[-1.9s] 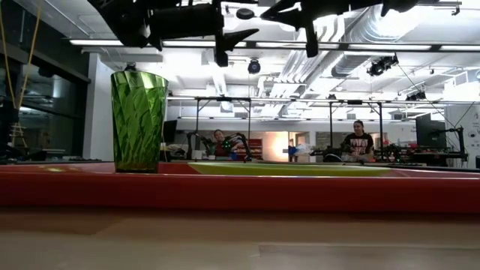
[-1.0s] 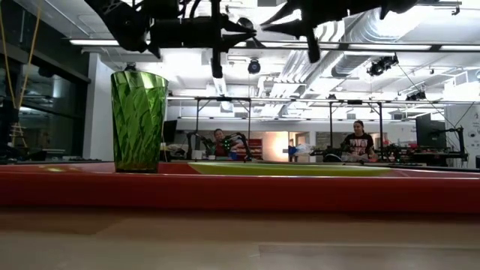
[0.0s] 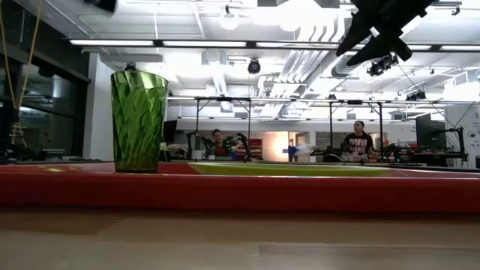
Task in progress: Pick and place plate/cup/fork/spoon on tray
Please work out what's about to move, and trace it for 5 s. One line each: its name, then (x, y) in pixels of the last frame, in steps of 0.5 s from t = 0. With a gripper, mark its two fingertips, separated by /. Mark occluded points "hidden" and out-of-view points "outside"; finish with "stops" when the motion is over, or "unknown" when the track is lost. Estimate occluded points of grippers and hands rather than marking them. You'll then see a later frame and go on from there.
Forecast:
metal spoon: hidden hidden (73, 150) (73, 154) (73, 161) (73, 168) (75, 170) (79, 168) hidden hidden hidden
robot's left gripper: outside (108, 94)/(108, 94) (82, 152)/(82, 152) (87, 166)/(87, 166) (72, 174)/(83, 169) (69, 176)/(87, 168) (85, 179)/(102, 170) (95, 176)/(97, 176) (104, 46)/(104, 46) outside outside
robot's right gripper: (337, 56)/(346, 65) (334, 61)/(345, 70) (325, 70)/(337, 79) (323, 73)/(335, 82) (323, 74)/(335, 82) (323, 73)/(335, 82) (323, 73)/(335, 82) (323, 73)/(335, 82) (314, 63)/(323, 75) outside outside/(246, 1)

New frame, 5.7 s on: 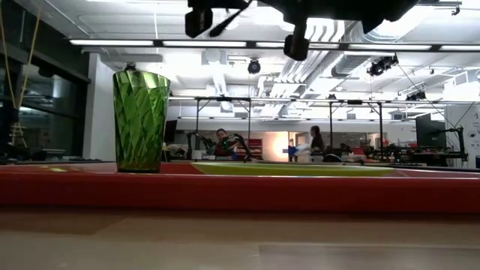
metal spoon: (234, 15) (281, 75) (265, 57) (261, 51) (265, 51) (258, 58) (240, 93) (239, 145) (239, 166) stops
robot's left gripper: (246, 8)/(247, 2) (235, 28)/(240, 18) (250, 56)/(261, 62) (249, 67)/(259, 69) (255, 73)/(257, 73) (245, 67)/(245, 67) outside outside outside outside outside
robot's right gripper: outside (289, 54)/(290, 54) (280, 38)/(280, 38) (279, 33)/(279, 33) (279, 30)/(280, 33) (301, 18)/(309, 36) (318, 11)/(326, 30) (314, 16)/(322, 35) (273, 27)/(281, 57) (245, 131)/(240, 136) (217, 163)/(213, 155)

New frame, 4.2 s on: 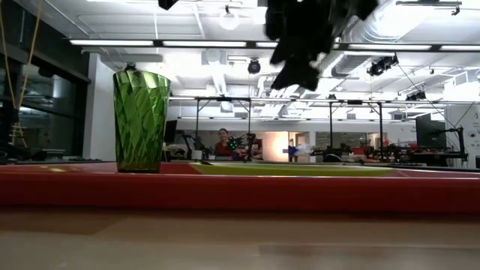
metal spoon: (239, 166) (239, 166) (239, 166) (239, 165) (242, 158) (236, 131) (237, 128) stops
robot's left gripper: outside outside outside outside outside outside outside outside (166, 12)/outside (196, 46)/(192, 32) (196, 69)/(191, 65)
robot's right gripper: (271, 65)/(272, 88) (233, 151)/(226, 151) (217, 175)/(214, 166) (216, 171)/(216, 168) (218, 167)/(218, 167) (221, 101)/(221, 101) (226, 97)/(226, 97) (226, 97)/(226, 97) (226, 96)/(226, 96) (225, 96)/(225, 96) (222, 93)/(222, 93)

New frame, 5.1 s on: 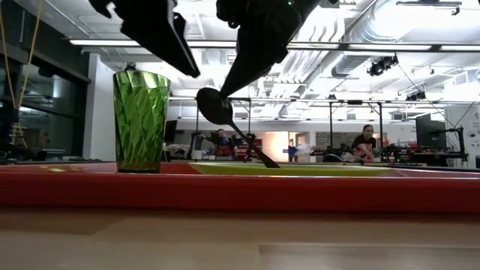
metal spoon: (233, 126) (233, 125) (233, 123) (233, 112) (231, 66) (229, 20) hidden (246, 4) (241, 11) stops
robot's left gripper: (197, 77)/(192, 74) (204, 100)/(201, 103) (210, 104)/(210, 105) (211, 88)/(211, 88) (200, 23)/(200, 23) outside outside outside outside outside outside
robot's right gripper: (222, 93)/(222, 93) (221, 92)/(221, 92) (221, 92)/(221, 92) (238, 70)/(238, 70) (294, 49)/(296, 56) (321, 33)/(319, 48) outside outside outside/(249, 3) outside/(228, 13) outside

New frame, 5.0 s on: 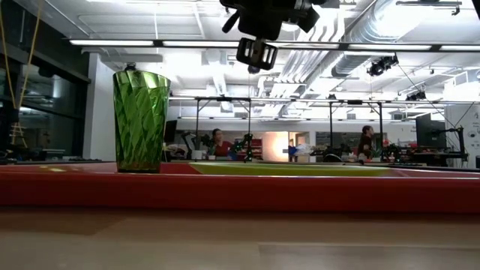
metal spoon: (241, 11) (258, 20) (274, 30) (281, 32) (263, 39) (222, 52) (190, 55) (162, 56) (130, 80) (97, 105) (70, 128)
robot's right gripper: outside outside (322, 18)/(322, 18) (328, 20)/(328, 20) (267, 12)/(267, 12) (202, 44)/(202, 44) (173, 69)/(173, 69) (145, 66)/(145, 66) (56, 95)/(56, 95) (47, 133)/(47, 133) (51, 150)/(51, 155)

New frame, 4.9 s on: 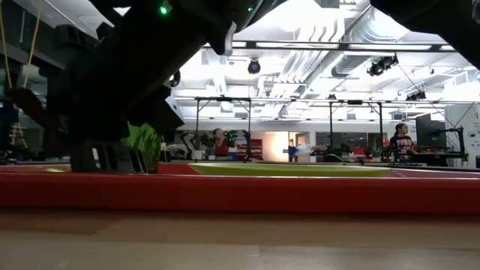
metal spoon: (71, 124) (66, 144) (66, 153) (69, 161) (69, 163) (72, 165) (82, 170) (96, 172) (101, 173) stops
green faceted cup: (139, 121) (139, 121) (139, 121) (139, 121) (139, 121) (139, 121) (143, 121) (157, 121) (162, 121) stops
red tray: (242, 187) (242, 187) (242, 187) (242, 187) (242, 187) (242, 187) (246, 187) (263, 186) (270, 186) stops
lime green plate: (289, 170) (289, 170) (289, 170) (289, 170) (289, 170) (289, 170) (293, 170) (313, 170) (320, 170) stops
robot's right gripper: (47, 149)/(47, 152) (42, 150)/(43, 168) (44, 158)/(48, 176) (50, 169)/(55, 181) (46, 168)/(53, 180) (47, 163)/(59, 187) (39, 142)/(69, 185) (60, 148)/(98, 184) (62, 148)/(99, 184) (71, 111)/(113, 145) outside/(152, 38)

